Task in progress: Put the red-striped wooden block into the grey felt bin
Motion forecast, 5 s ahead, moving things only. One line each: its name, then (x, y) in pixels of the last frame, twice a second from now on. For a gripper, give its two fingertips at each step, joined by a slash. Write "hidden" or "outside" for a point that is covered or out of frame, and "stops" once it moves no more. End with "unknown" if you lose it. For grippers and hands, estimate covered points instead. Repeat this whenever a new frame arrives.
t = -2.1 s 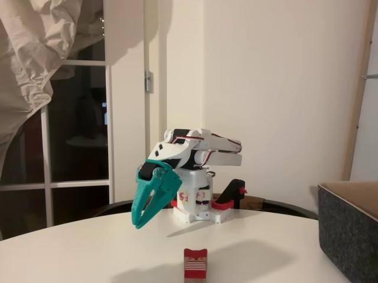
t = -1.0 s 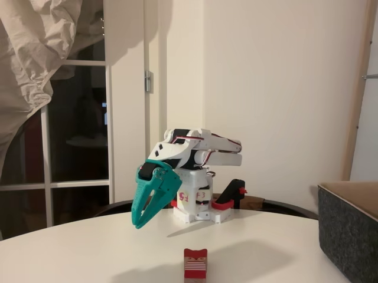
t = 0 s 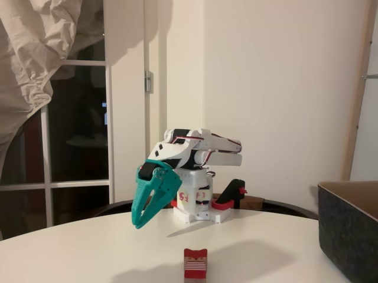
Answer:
gripper: (112, 196)/(111, 196) (112, 196)/(111, 196) (111, 196)/(108, 193) (110, 134)/(105, 127) (114, 68)/(105, 60) (141, 132)/(121, 105) (198, 205)/(191, 194) (223, 230)/(231, 235) (231, 264)/(238, 275) outside outside

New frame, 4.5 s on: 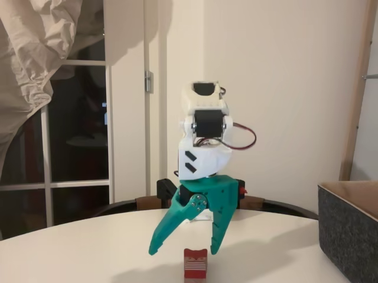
red-striped wooden block: (196, 267) (194, 267) (194, 267) (195, 267) (193, 267) (180, 268) (172, 268) (166, 268) (142, 249) (199, 212) (277, 171)
gripper: outside outside outside outside outside outside outside outside outside (133, 189)/(121, 179) (291, 103)/(286, 90)

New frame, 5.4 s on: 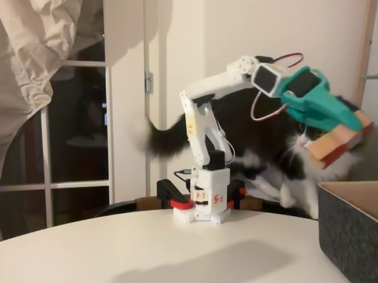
gripper: outside outside outside outside (363, 113)/(371, 78) (138, 126)/(119, 106) (86, 175)/(81, 170) (100, 186)/(94, 179) (107, 199)/(106, 198) (110, 200)/(110, 200) (110, 201)/(110, 200)

